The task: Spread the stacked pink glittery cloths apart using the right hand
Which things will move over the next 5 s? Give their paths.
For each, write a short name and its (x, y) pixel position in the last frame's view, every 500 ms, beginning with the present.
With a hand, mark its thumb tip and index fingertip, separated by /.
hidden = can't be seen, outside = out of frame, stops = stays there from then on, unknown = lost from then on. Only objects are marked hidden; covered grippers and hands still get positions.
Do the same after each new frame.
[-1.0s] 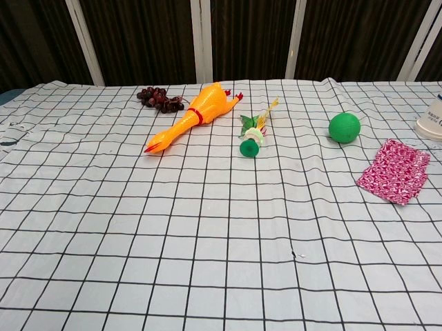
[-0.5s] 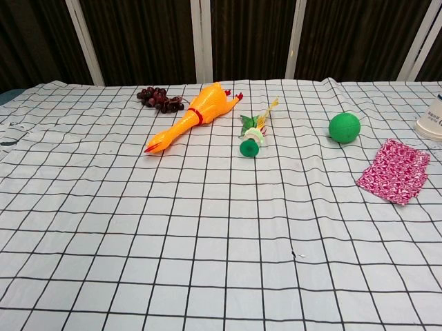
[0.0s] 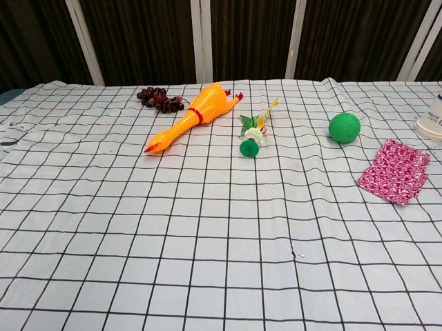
pink patterned cloth: (387, 185) (387, 185) (387, 185) (387, 185) (387, 185) (387, 185) (386, 189) (379, 198) (366, 209) (356, 216) (356, 216)
right robot hand: outside outside (441, 185)/(409, 150) (433, 196)/(384, 162) (416, 206)/(371, 175) (417, 209)/(374, 181) (420, 217)/(376, 188) (415, 227)/(368, 196) (405, 237)/(355, 206) (402, 231)/(352, 202) (428, 187)/(383, 159)

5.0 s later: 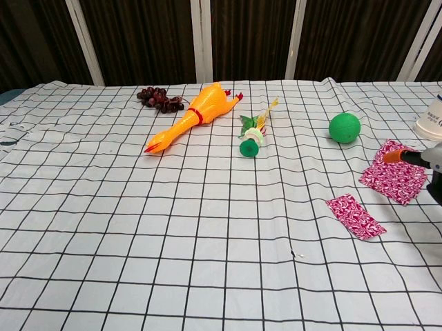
pink patterned cloth: (389, 185) (389, 185) (389, 185) (388, 185) (384, 184) (366, 182) (343, 177) (329, 172) (321, 169) stops
right robot hand: (428, 187)/(383, 159) (433, 201)/(388, 175) (428, 208)/(384, 183) (421, 208)/(379, 183) (412, 208)/(372, 183) (393, 205)/(355, 182) (369, 201)/(334, 177) (352, 196)/(320, 173) (343, 182)/(312, 160) (378, 162)/(341, 130) (432, 156)/(387, 107)

